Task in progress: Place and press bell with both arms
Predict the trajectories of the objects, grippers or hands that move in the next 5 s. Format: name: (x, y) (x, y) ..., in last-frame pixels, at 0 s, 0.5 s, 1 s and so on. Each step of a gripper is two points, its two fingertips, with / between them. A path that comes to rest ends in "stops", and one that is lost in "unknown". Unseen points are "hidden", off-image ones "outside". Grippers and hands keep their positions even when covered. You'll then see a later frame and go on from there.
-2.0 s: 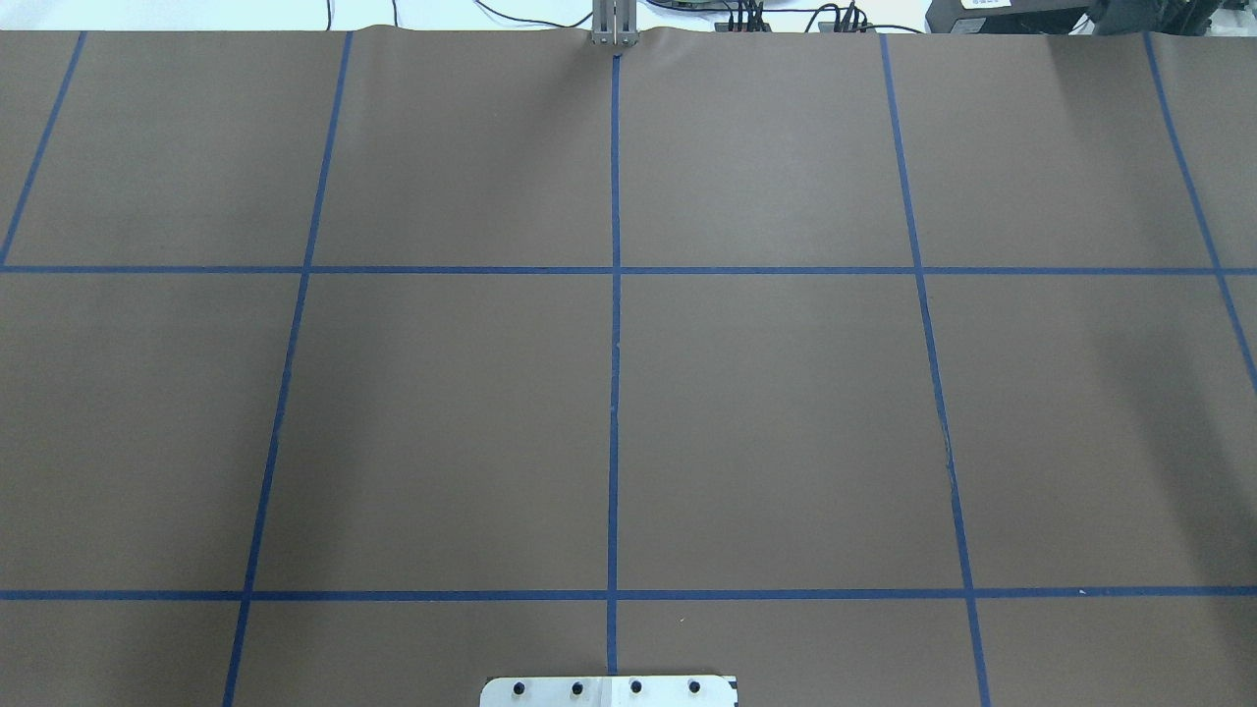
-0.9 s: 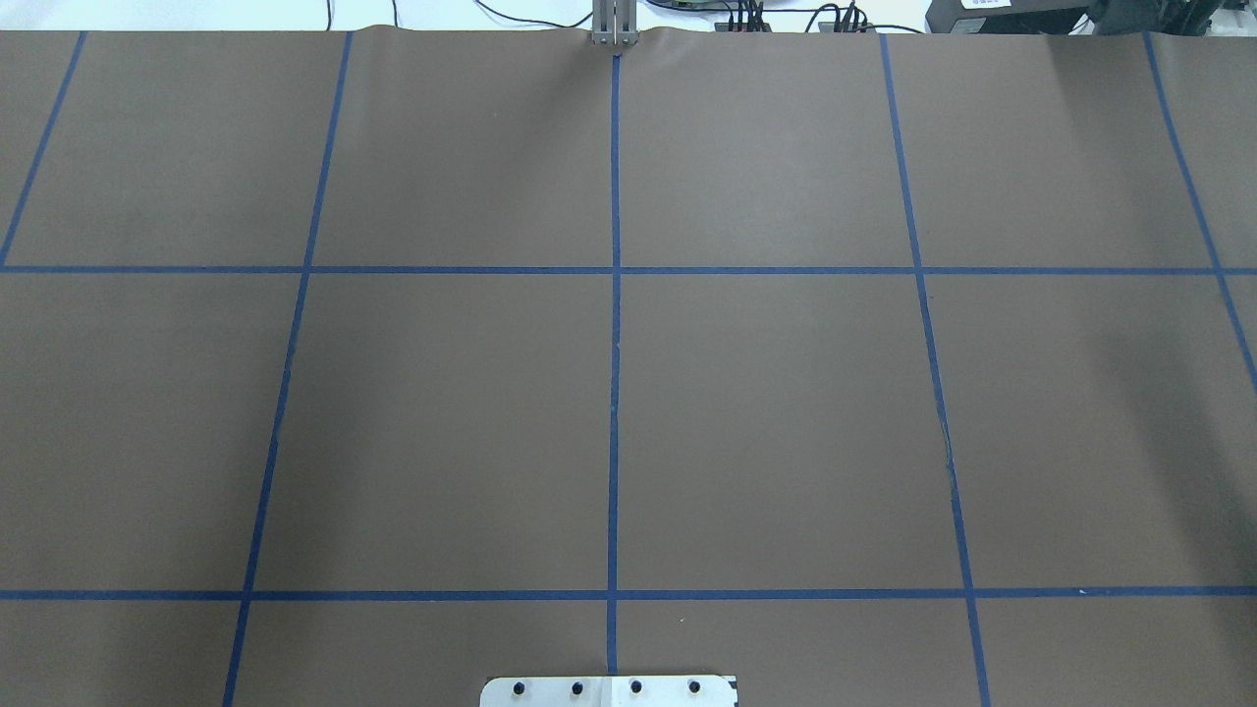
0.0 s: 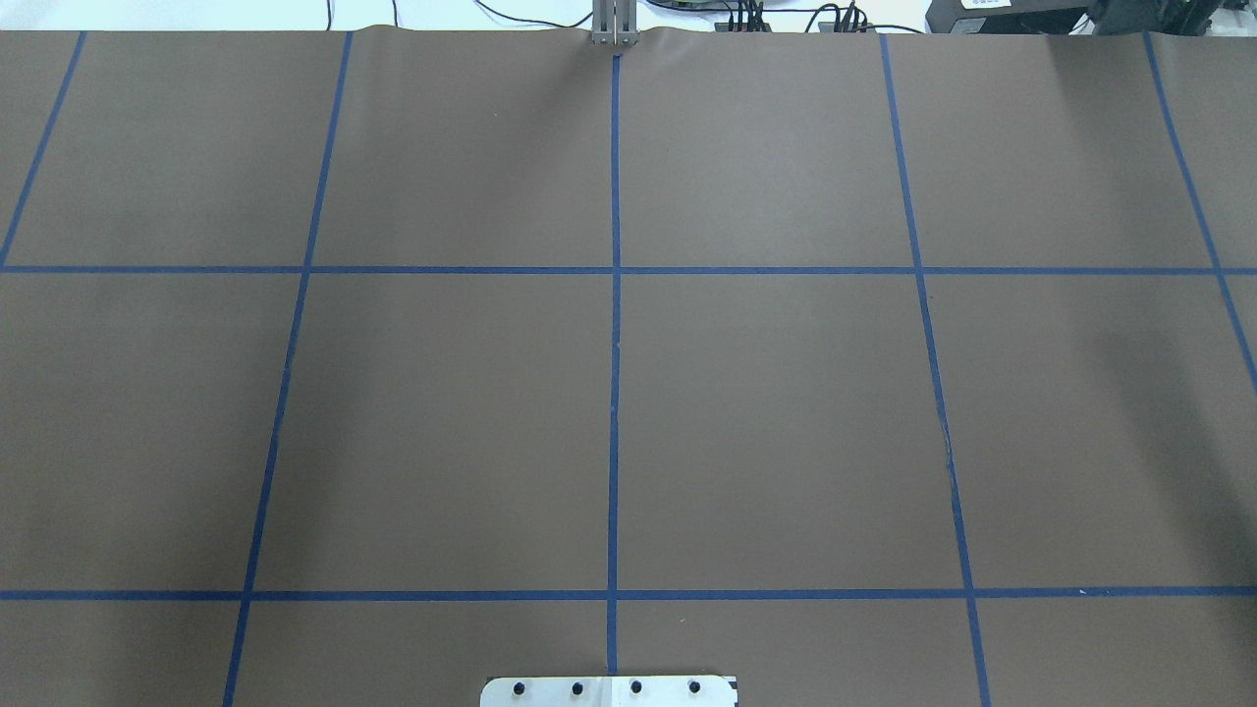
robot's left gripper: outside outside outside outside outside outside outside outside outside outside (14, 425)/(59, 438)

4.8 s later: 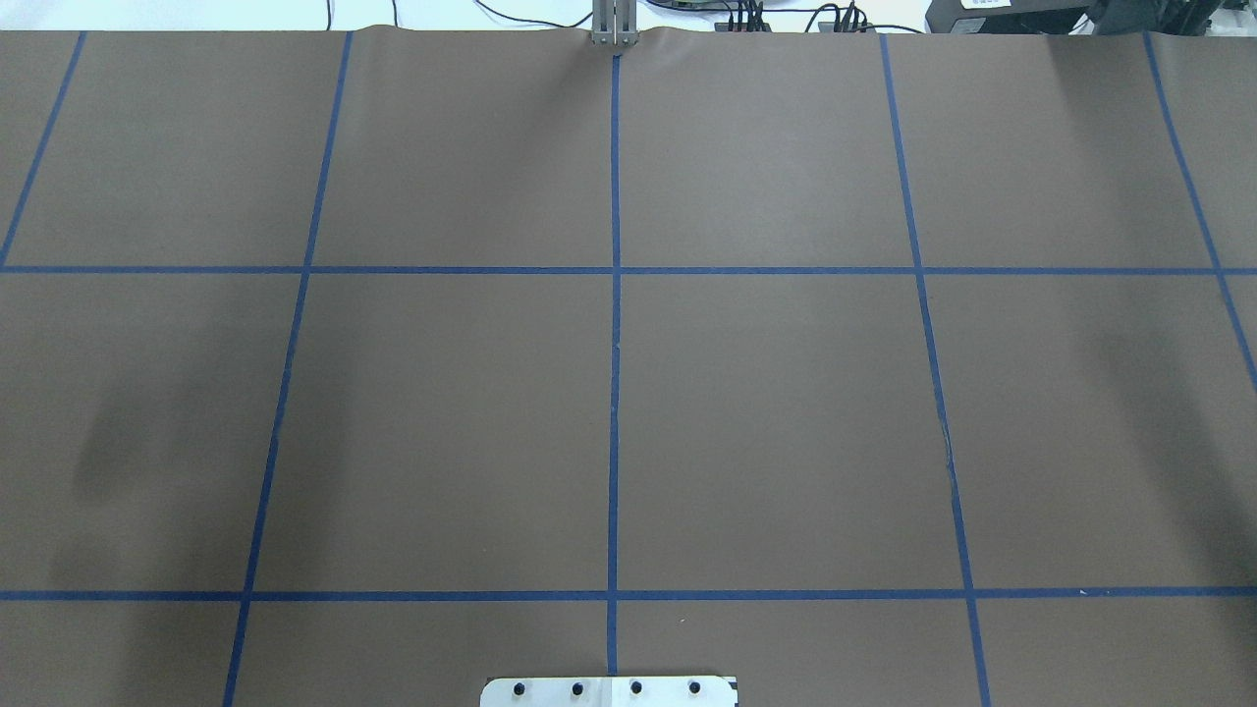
blue bell with cream button: hidden hidden hidden (478, 290) (599, 281) (614, 290) stops
robot's left gripper: outside (116, 345)/(165, 354) (370, 292)/(424, 294) (518, 282)/(568, 280) (576, 283)/(624, 281) (594, 297)/(642, 295) (587, 287)/(653, 284) (539, 222)/(608, 222) (381, 185)/(445, 195) (177, 165)/(240, 183) outside
robot's right gripper: outside outside outside outside outside outside outside outside outside (1254, 222)/outside (1079, 180)/(1150, 164)

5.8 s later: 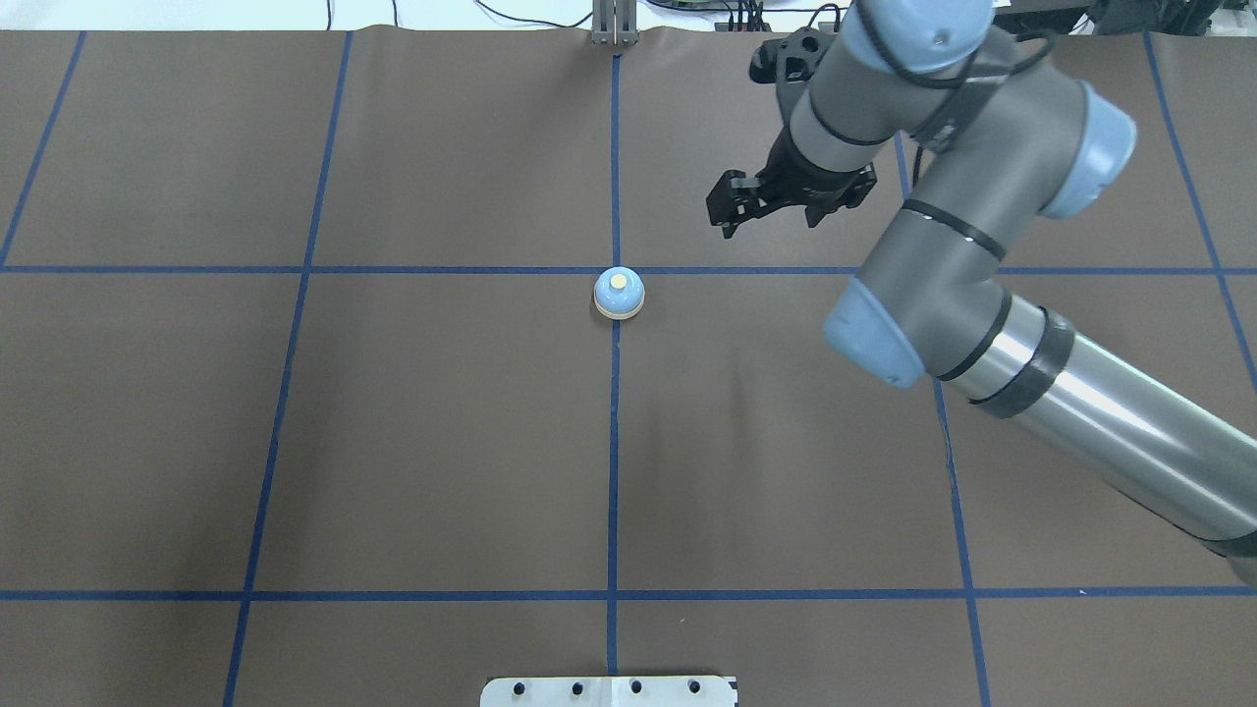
robot's right gripper: (731, 230)/(808, 220) (640, 258)/(691, 252) (638, 263)/(638, 263) (629, 274)/(629, 274) (620, 284)/(620, 284) (621, 288)/(621, 288) (618, 287)/(618, 287) (609, 263)/(625, 261) (640, 192)/(708, 187) (854, 123)/(923, 111) (1160, 89)/(1227, 73)

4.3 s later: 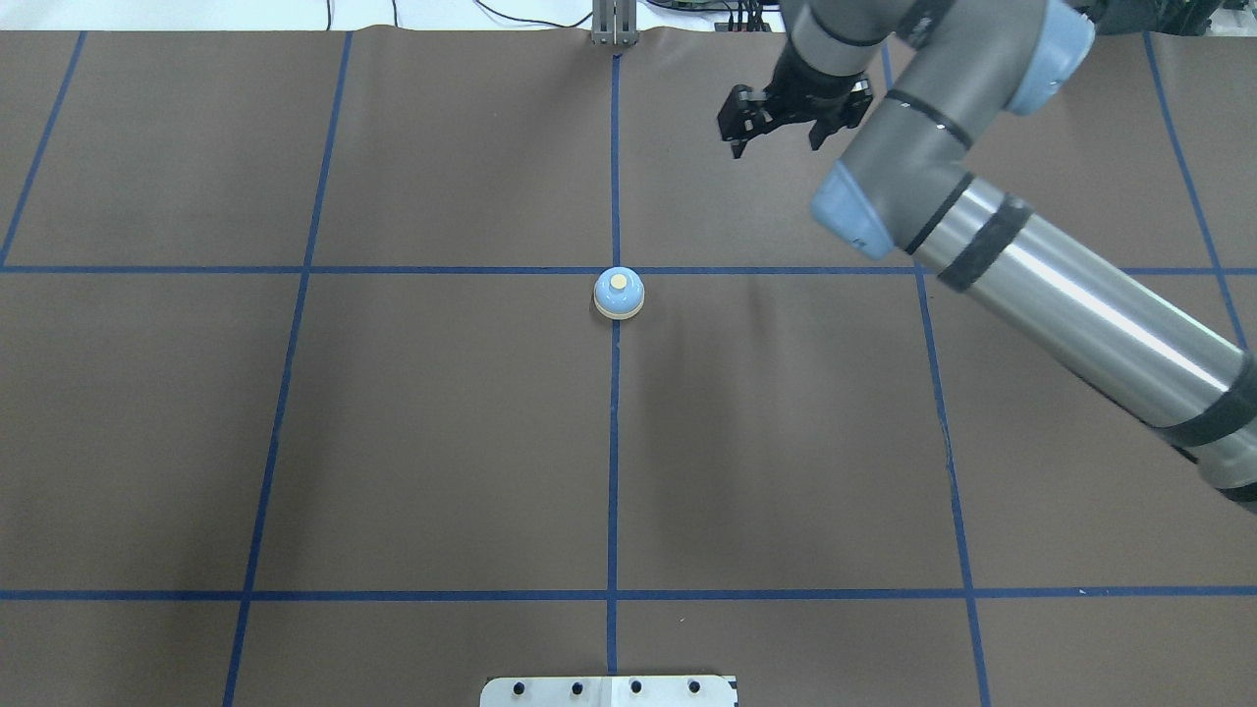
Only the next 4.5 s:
robot's right gripper: (729, 156)/(800, 149) (1000, 93)/(1067, 78) outside outside outside outside outside outside outside outside

